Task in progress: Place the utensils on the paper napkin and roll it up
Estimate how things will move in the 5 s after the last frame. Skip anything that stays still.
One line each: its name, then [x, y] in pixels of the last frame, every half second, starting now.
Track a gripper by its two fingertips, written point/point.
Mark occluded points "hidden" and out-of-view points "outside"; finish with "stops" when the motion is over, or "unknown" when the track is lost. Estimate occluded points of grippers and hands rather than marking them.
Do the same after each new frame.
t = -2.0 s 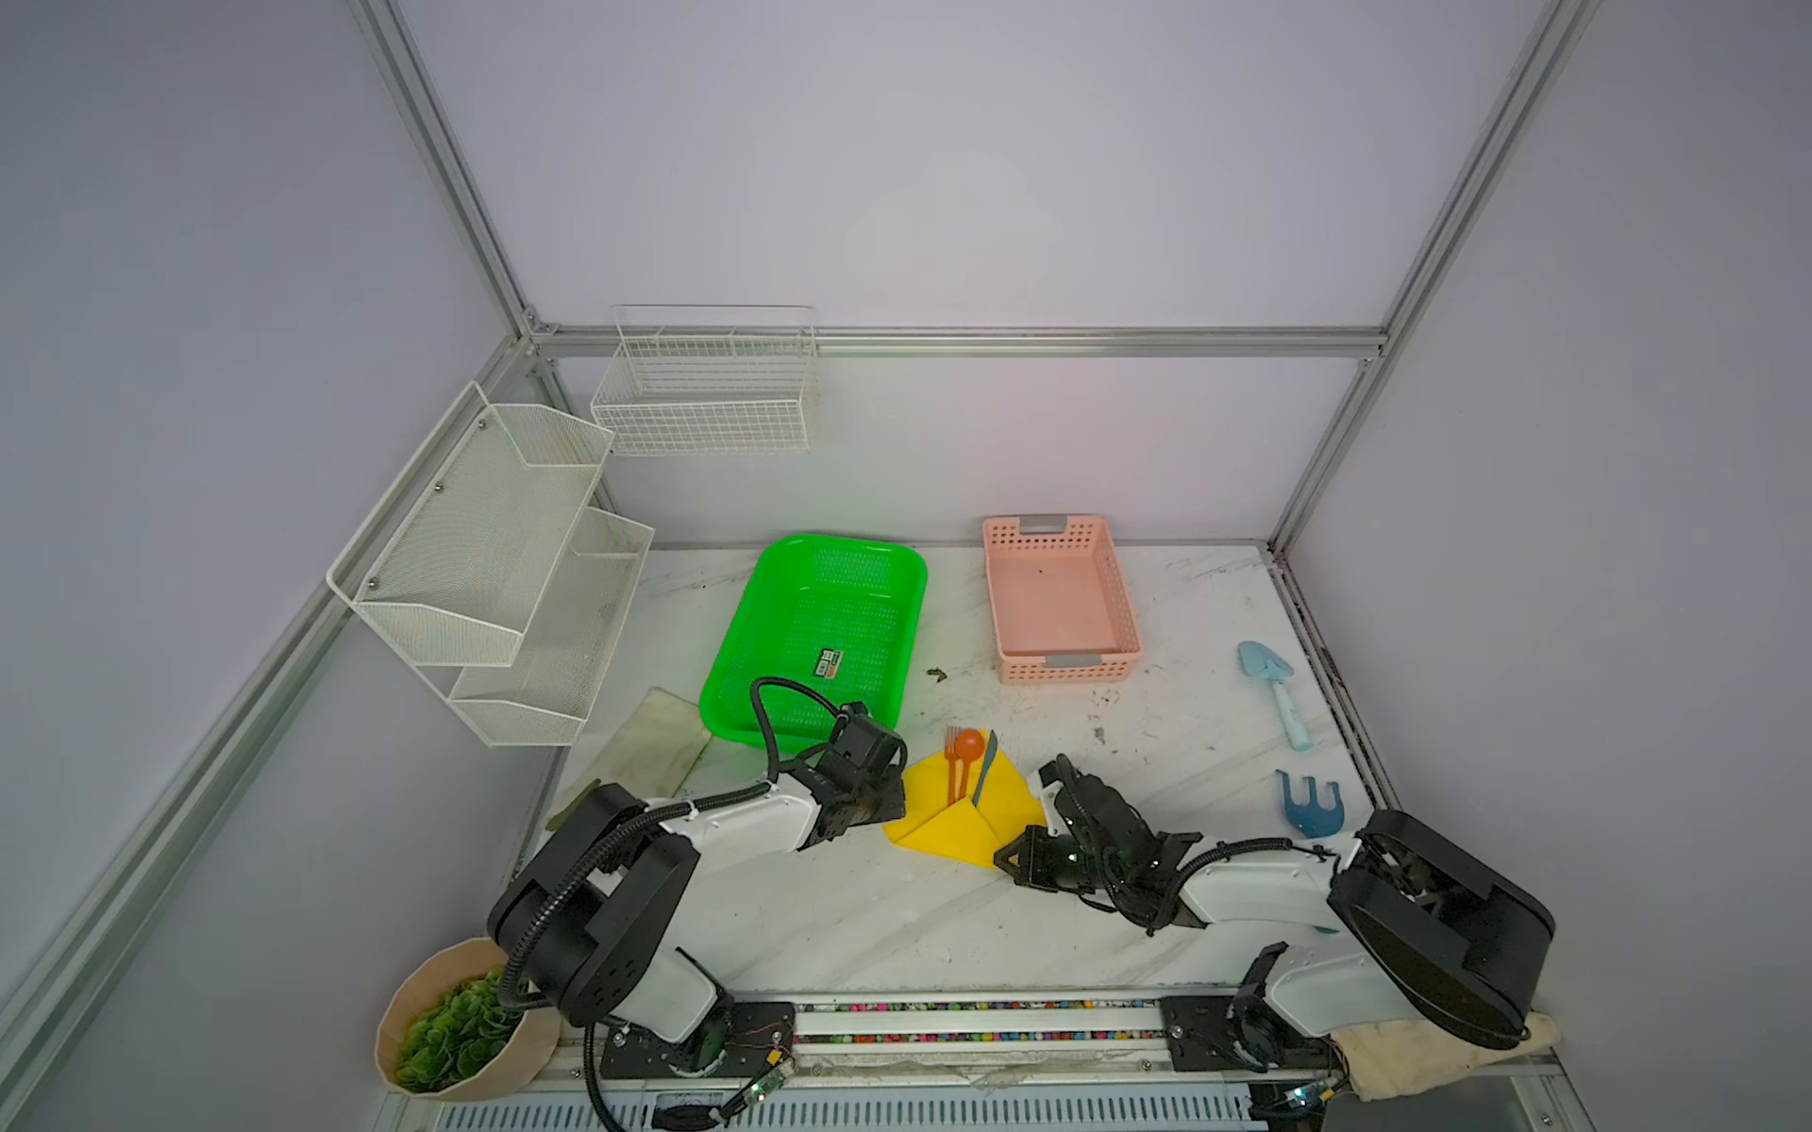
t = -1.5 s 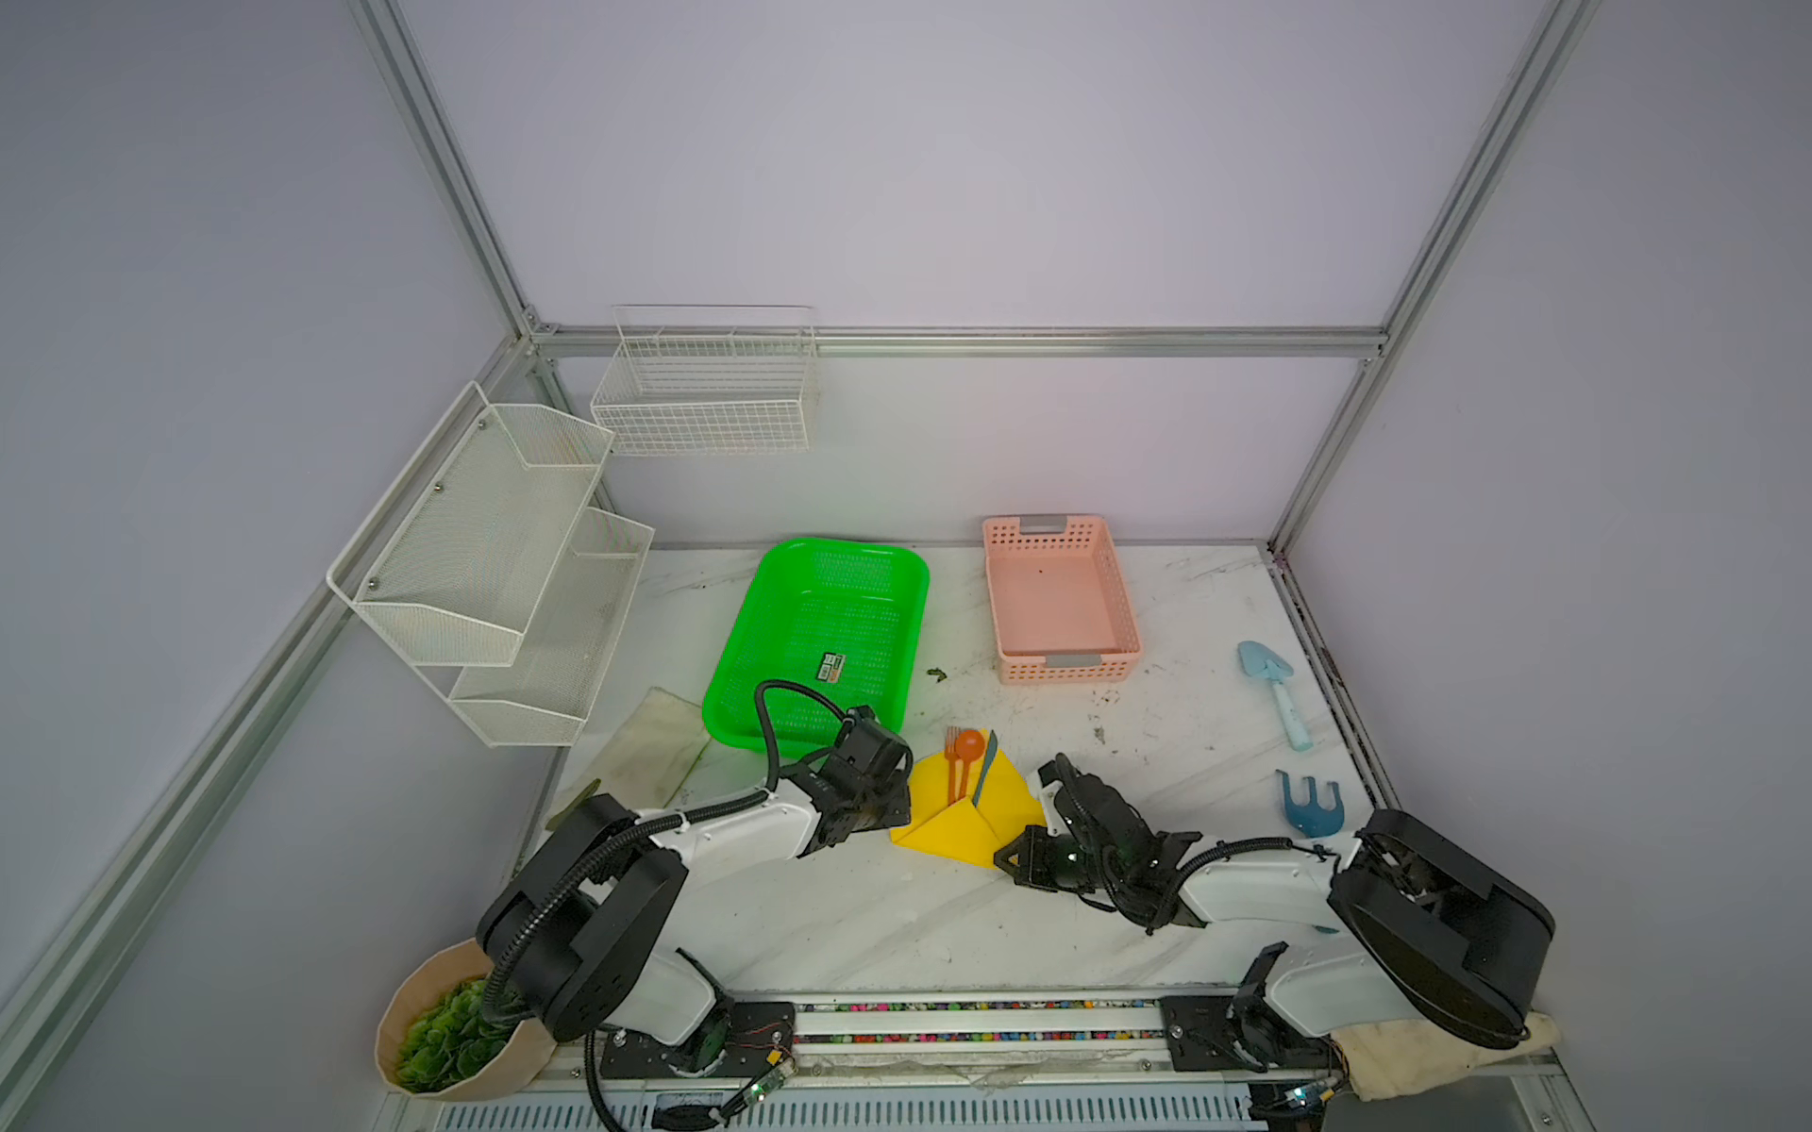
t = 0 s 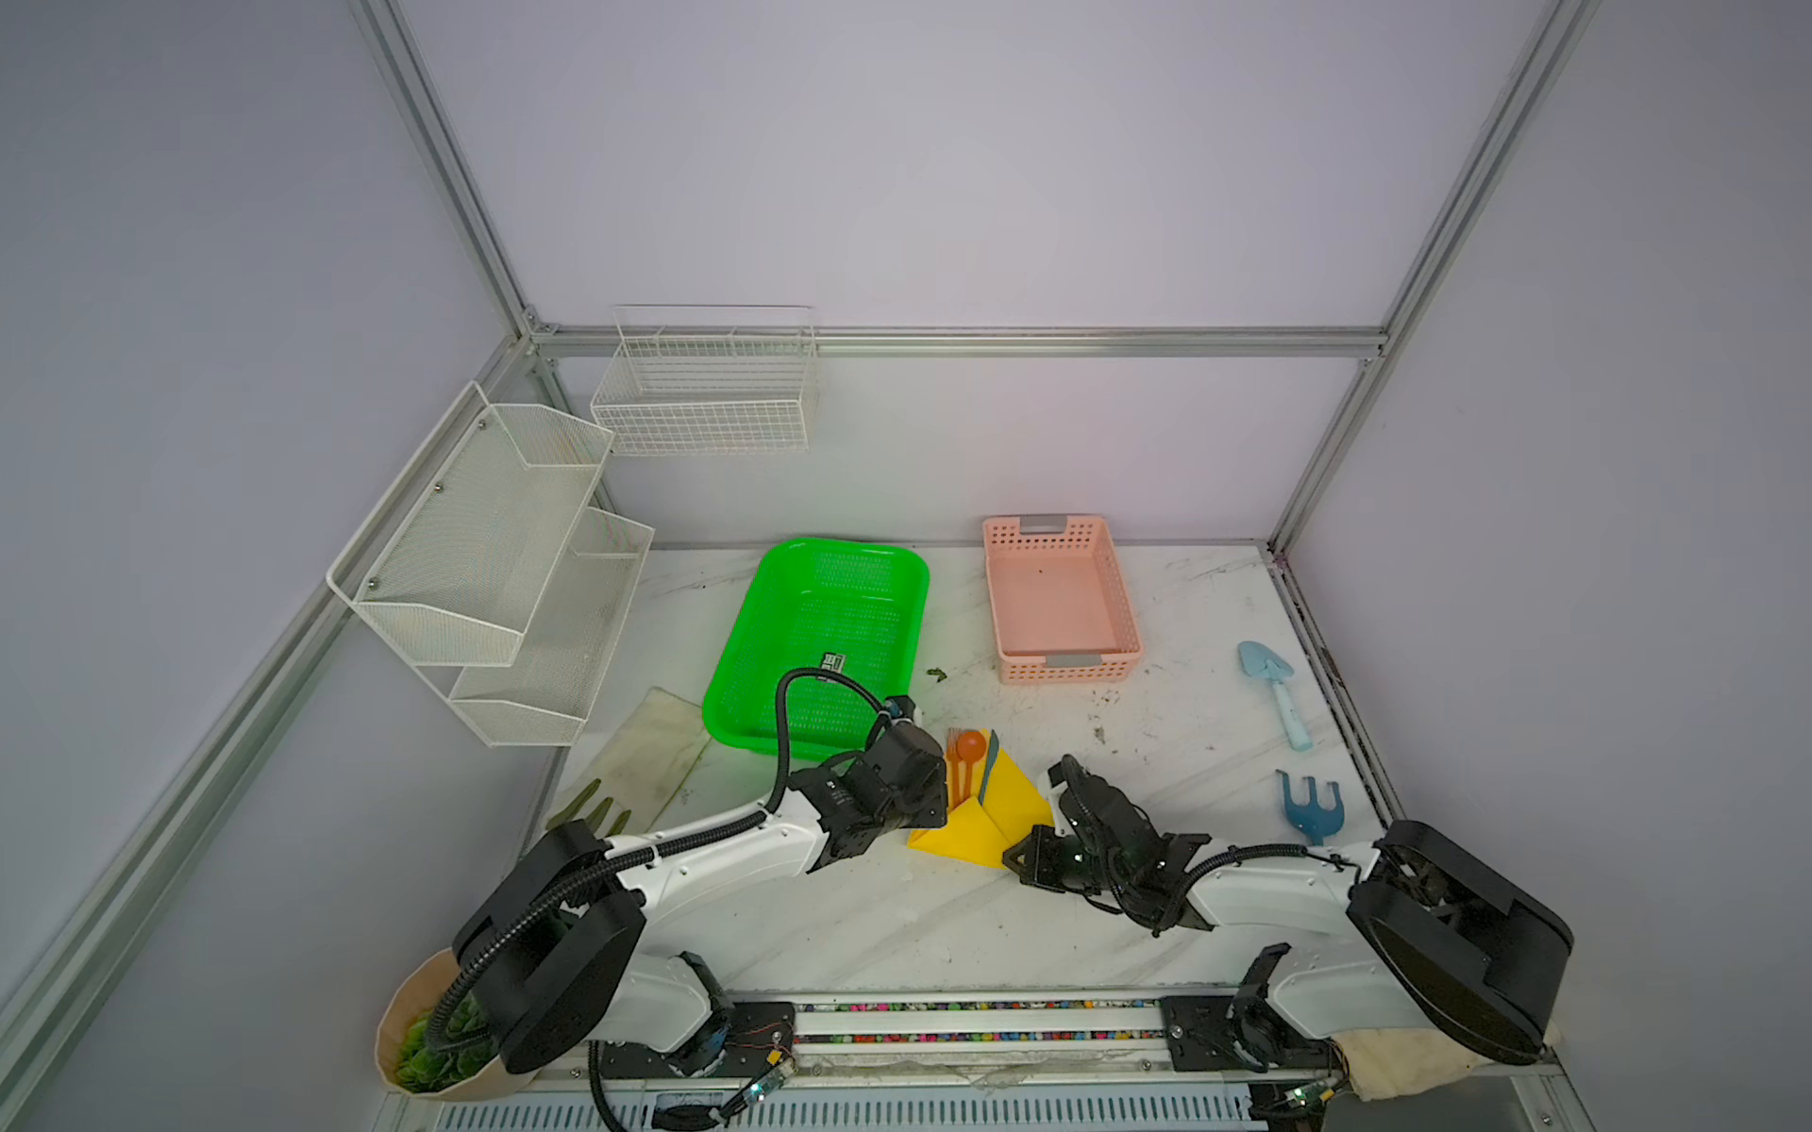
robot's left gripper: [931, 788]/[932, 788] [916, 793]/[942, 792] [939, 792]/[954, 792] [940, 816]/[948, 816] [932, 834]/[939, 833] [933, 831]/[939, 830] [934, 831]/[939, 830] [933, 831]/[938, 830] [929, 832]/[936, 831] [886, 814]/[912, 809] [867, 833]/[893, 824]
robot's right gripper: [1008, 856]/[1009, 857] [1008, 856]/[1009, 856] [1003, 852]/[1004, 852] [1002, 851]/[1003, 852] [1003, 852]/[1004, 852] [1002, 837]/[1003, 837] [966, 825]/[967, 826] [952, 844]/[952, 845] stops

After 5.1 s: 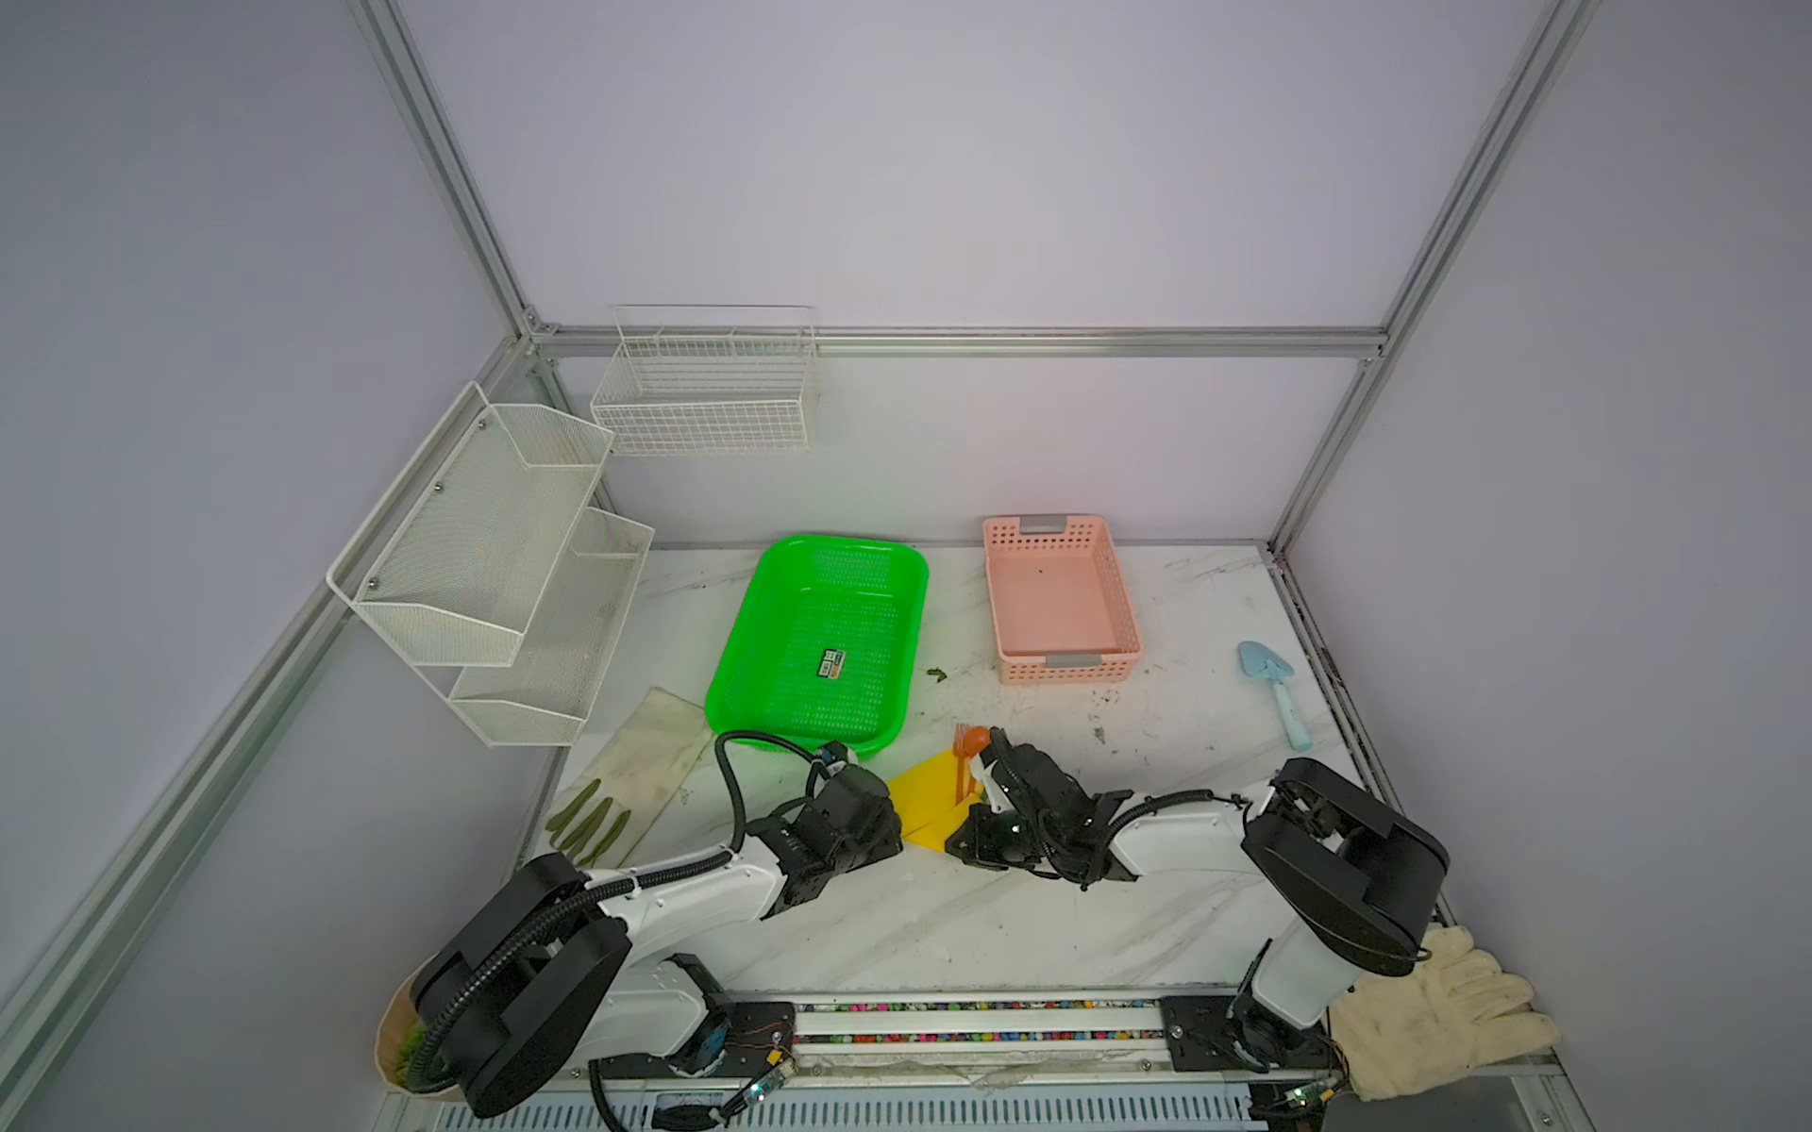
robot's left gripper: [874, 830]/[898, 821] [887, 814]/[912, 804] [894, 805]/[905, 800] [895, 814]/[897, 813] [906, 809]/[908, 809] [928, 792]/[930, 791] [955, 783]/[956, 783] [967, 787]/[968, 786] [979, 788]/[980, 788] stops
robot's right gripper: [949, 846]/[949, 846] [948, 846]/[949, 847] [950, 848]/[951, 848] [950, 848]/[951, 848] [949, 848]/[950, 848] [949, 848]/[950, 848] [950, 849]/[950, 849] [950, 849]/[951, 849] [954, 849]/[962, 851] [956, 855]/[971, 858] [977, 834]/[984, 836]

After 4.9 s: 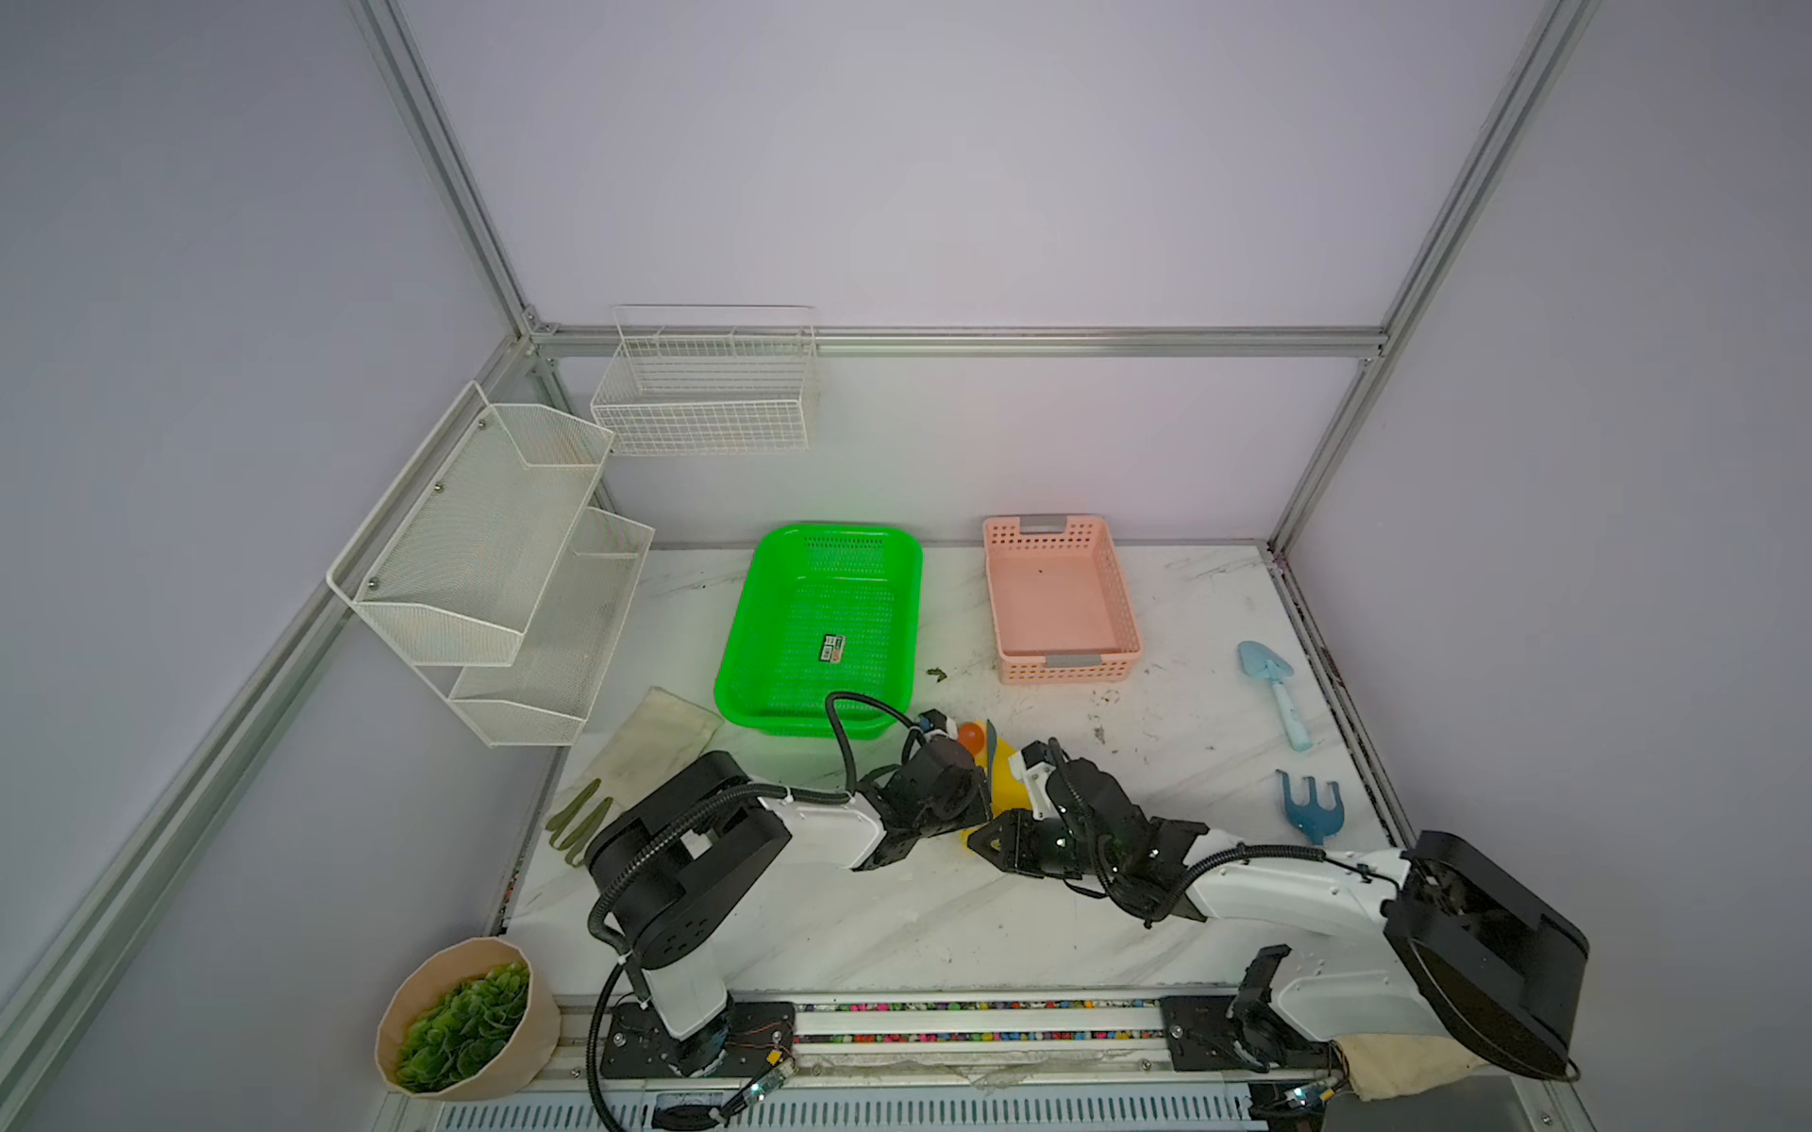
yellow paper napkin: [982, 801] [992, 803] [995, 804] [1002, 804] [1011, 804] stops
robot's left gripper: [985, 794]/[986, 793] [986, 795]/[988, 794] [990, 796]/[991, 796] [1001, 790]/[1002, 790] [1012, 796]/[1013, 796] [1007, 797]/[1035, 794] [1015, 794]/[1043, 791] [1025, 790]/[1043, 788] [1025, 796]/[1043, 793] stops
robot's right gripper: [970, 841]/[980, 843] [1009, 836]/[1011, 837] [1001, 836]/[1002, 836] [1011, 848]/[1013, 848] [1011, 849]/[1014, 850] [1012, 836]/[1017, 838] [1028, 827]/[1028, 827] [1056, 769]/[1056, 770] [1024, 767]/[1025, 768] stops

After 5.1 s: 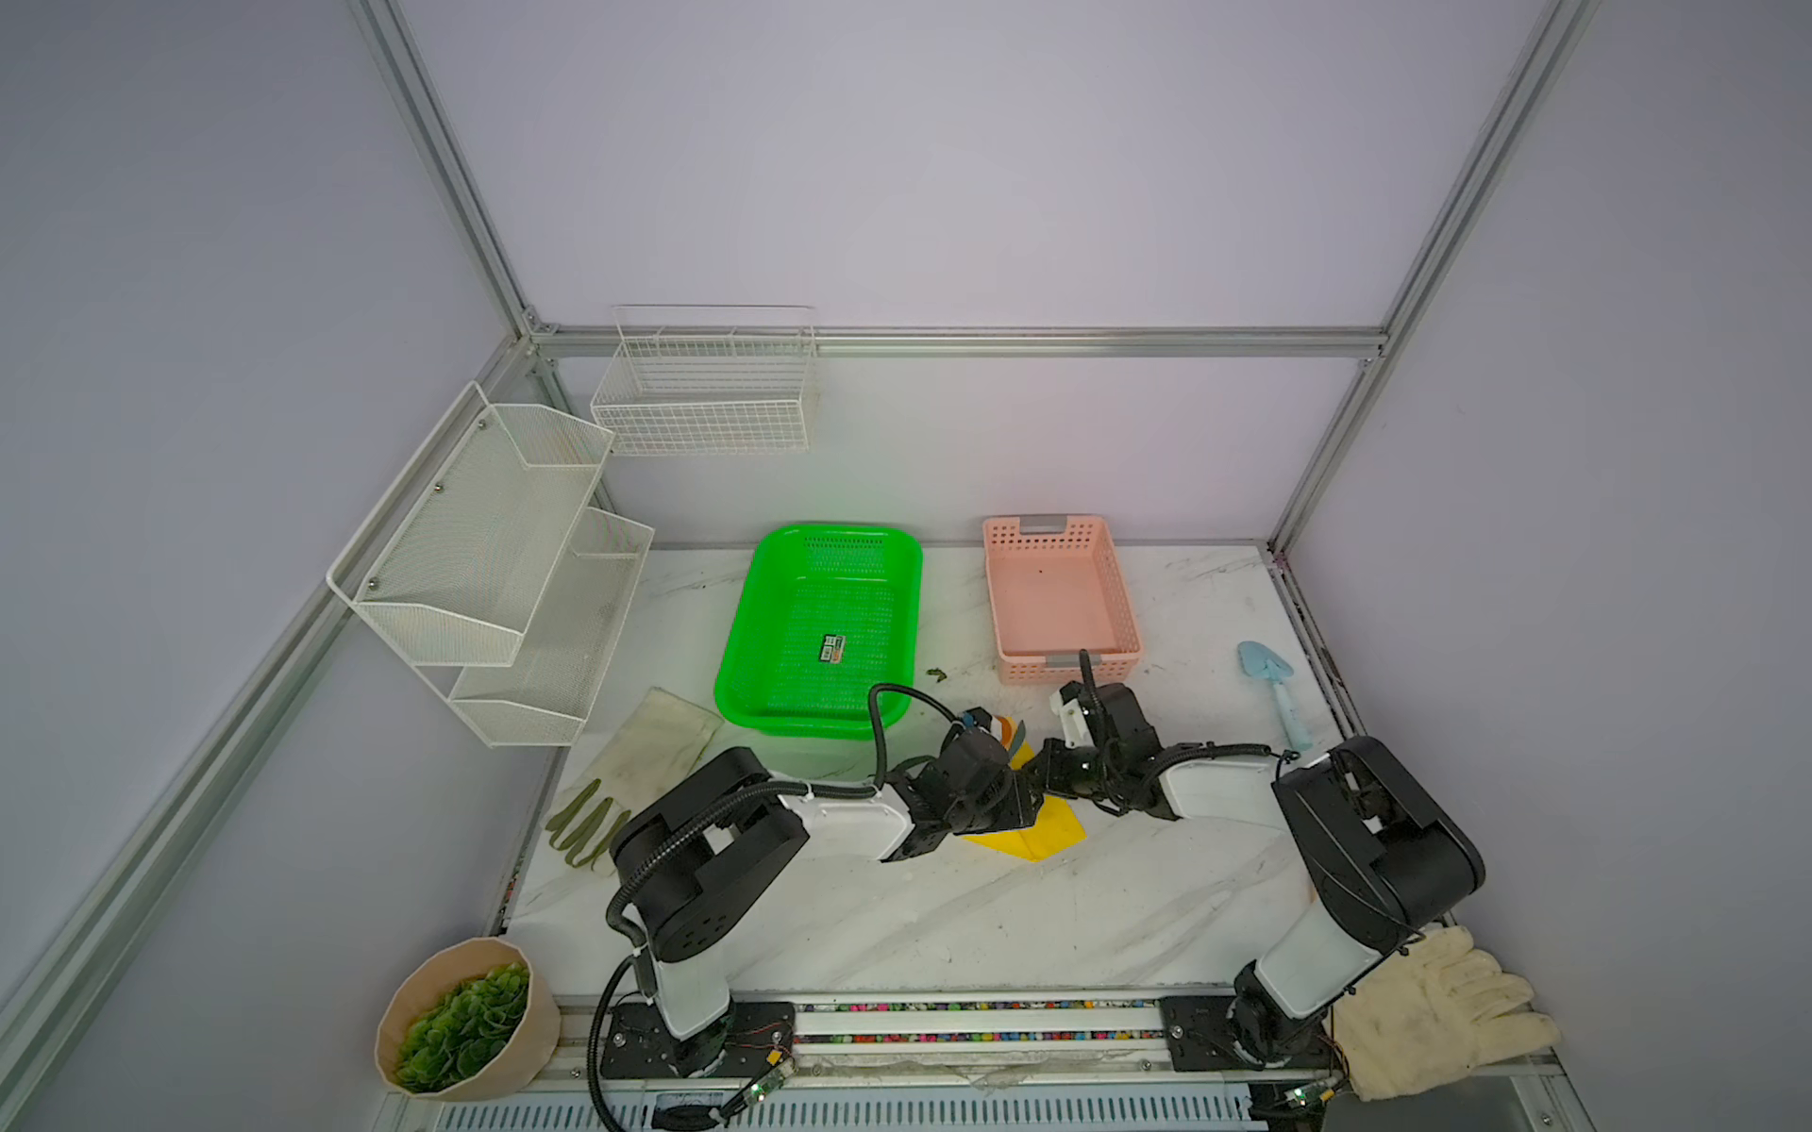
robot's left gripper: [1012, 801]/[1043, 796] [995, 751]/[1025, 745] [999, 780]/[1020, 776] [1010, 794]/[1025, 792] [1013, 801]/[1025, 799] [1015, 803]/[1026, 801] [1006, 808]/[1029, 805] [965, 781]/[982, 778] [974, 807]/[987, 805] [984, 825]/[995, 823] [985, 826]/[995, 824]

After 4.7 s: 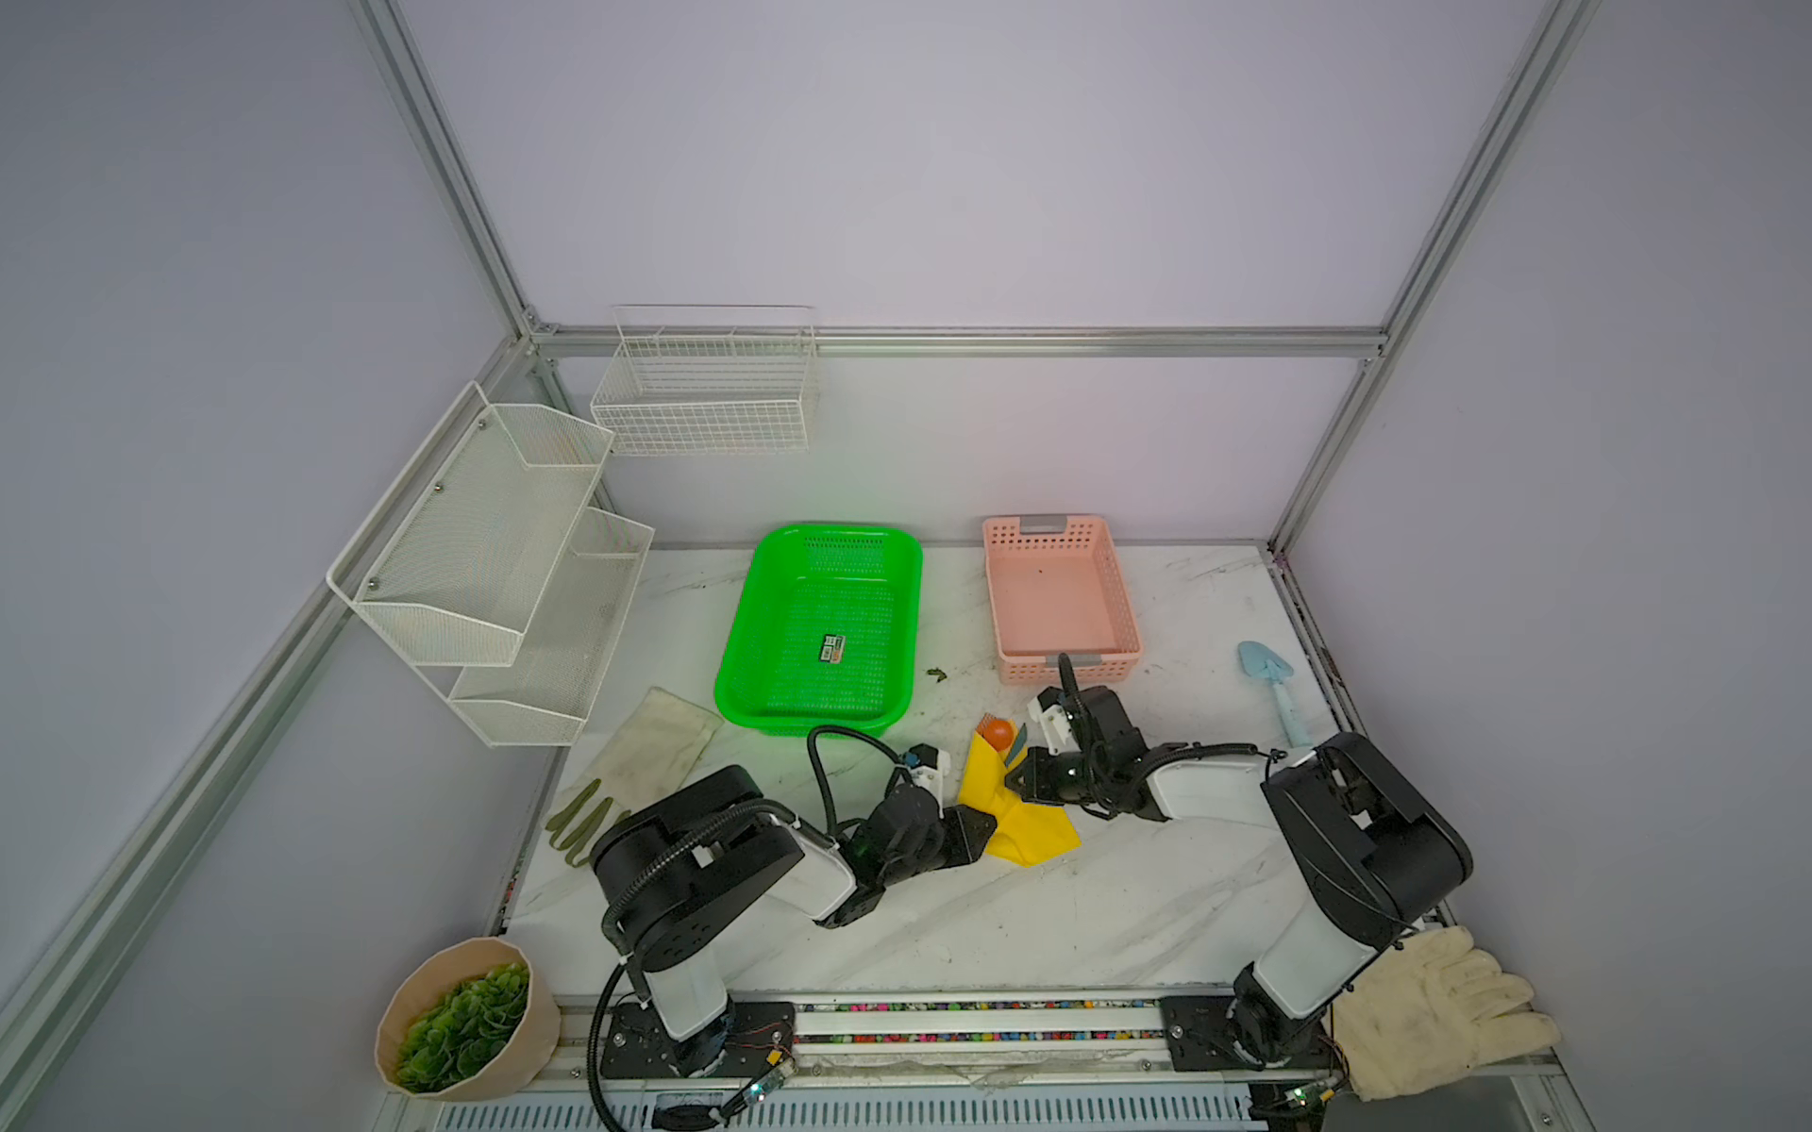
robot's left gripper: [986, 826]/[996, 824] [985, 826]/[995, 824] [984, 827]/[993, 825] [983, 828]/[993, 826] [982, 829]/[992, 826] [976, 827]/[1000, 824] [988, 759]/[1019, 763] [961, 772]/[999, 786] stops

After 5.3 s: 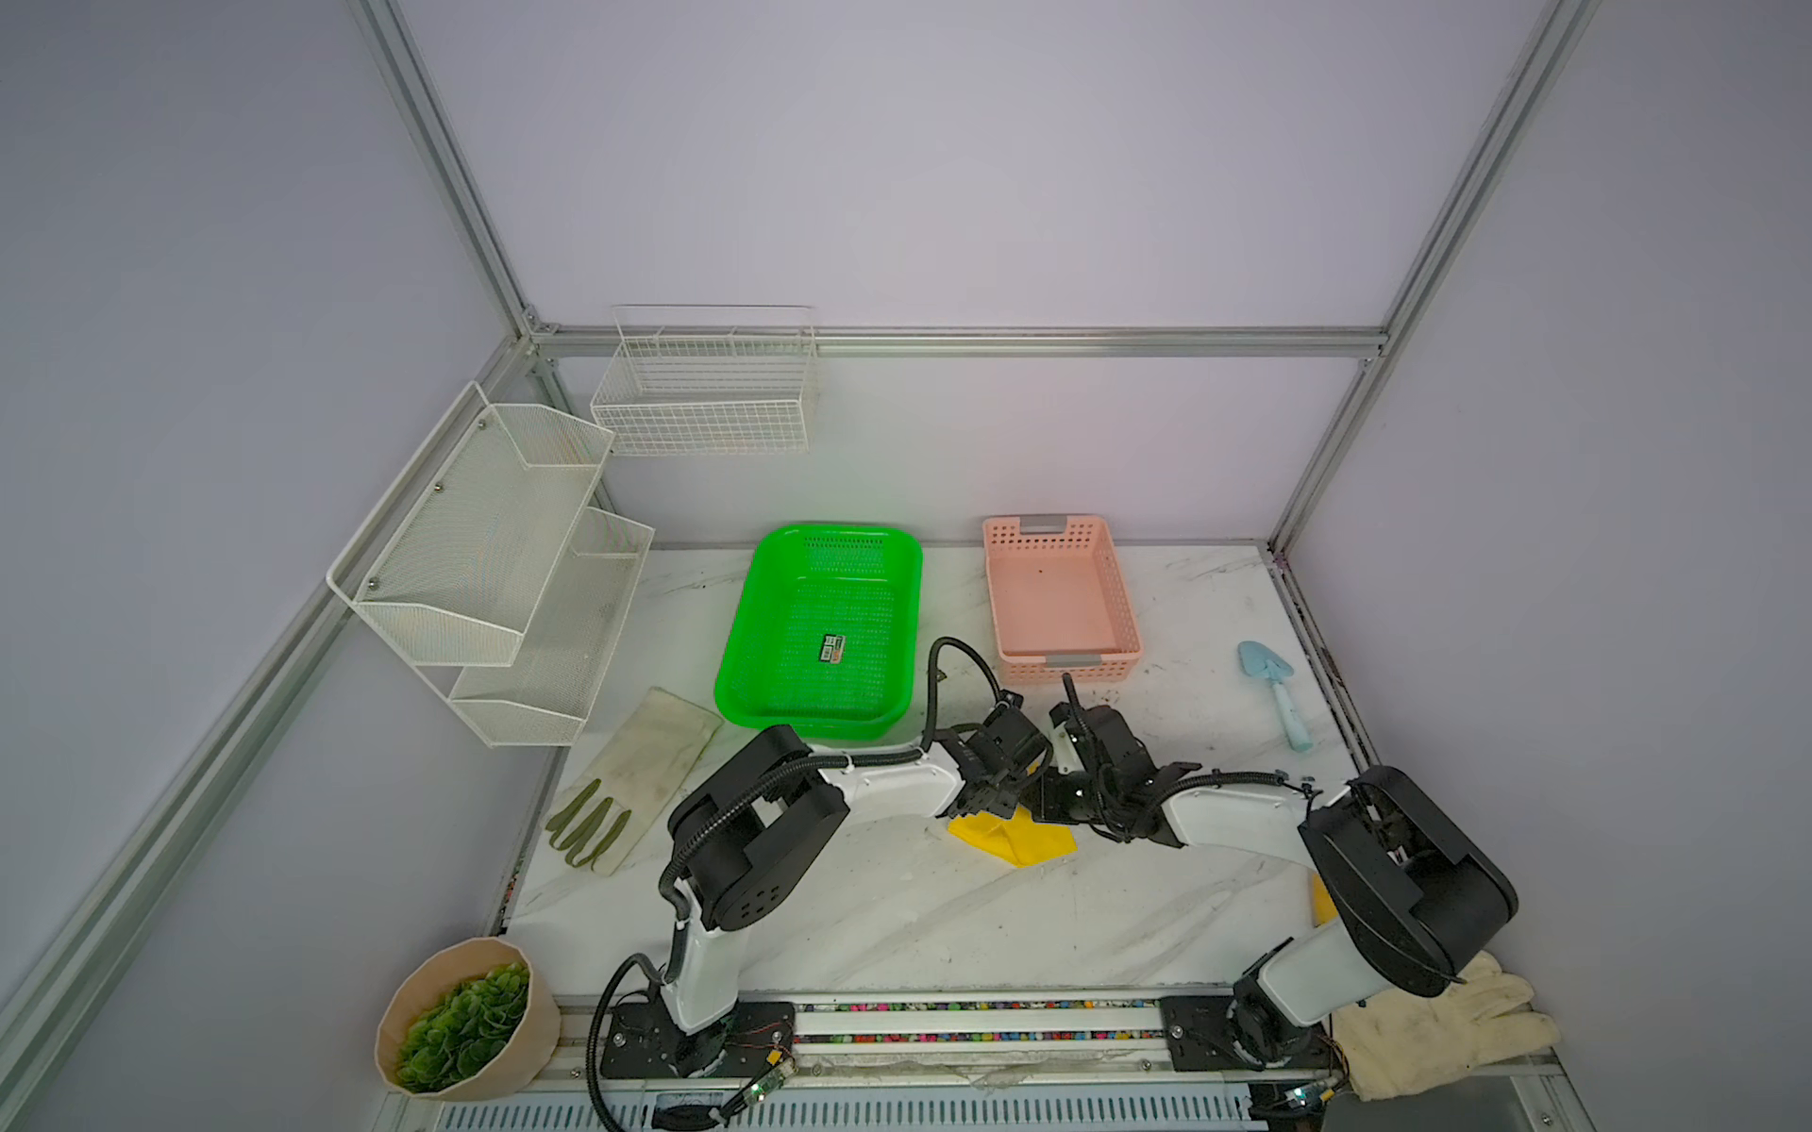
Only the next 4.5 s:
robot's left gripper: [975, 771]/[1001, 782] [976, 771]/[1000, 782] [972, 770]/[999, 781] [971, 769]/[998, 780] [970, 768]/[997, 779] [961, 762]/[991, 772] [951, 759]/[991, 772] [938, 764]/[966, 769] [953, 765]/[974, 768] [964, 787]/[983, 790]

